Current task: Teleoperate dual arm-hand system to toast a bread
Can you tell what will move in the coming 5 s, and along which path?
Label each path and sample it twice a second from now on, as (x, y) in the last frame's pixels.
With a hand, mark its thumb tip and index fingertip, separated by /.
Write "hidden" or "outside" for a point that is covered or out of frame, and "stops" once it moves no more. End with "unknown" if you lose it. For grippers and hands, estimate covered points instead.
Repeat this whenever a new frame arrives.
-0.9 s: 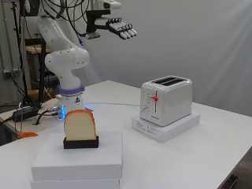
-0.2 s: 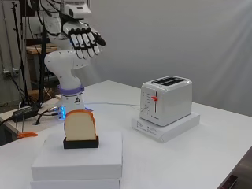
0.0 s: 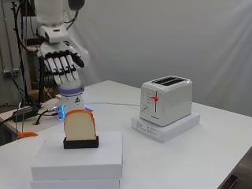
slice of toy bread: (80, 128) (80, 128) (85, 125) (83, 126) (81, 114) (99, 99) (147, 78) (175, 70) (173, 77) (174, 80) (174, 81)
five-fingered robot hand: (83, 66)/(76, 78) (74, 104)/(69, 121) (86, 106)/(86, 123) (90, 109)/(97, 118) (85, 101)/(88, 110) (101, 90)/(103, 97) (146, 74)/(153, 79) (173, 67)/(182, 72) (171, 70)/(183, 77) (168, 74)/(182, 82) (162, 84)/(173, 95)

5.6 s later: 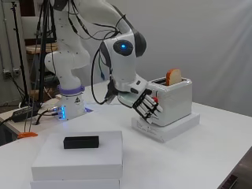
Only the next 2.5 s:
slice of toy bread: (174, 82) (174, 86) (174, 87) (174, 84) (174, 82) (174, 88)
red toaster lever: (155, 100) (155, 104) (154, 106) hidden hidden hidden
five-fingered robot hand: (154, 97)/(162, 111) (152, 102)/(161, 121) (152, 103)/(161, 124) (154, 97)/(163, 116) (156, 95)/(165, 111) (157, 105)/(167, 122)

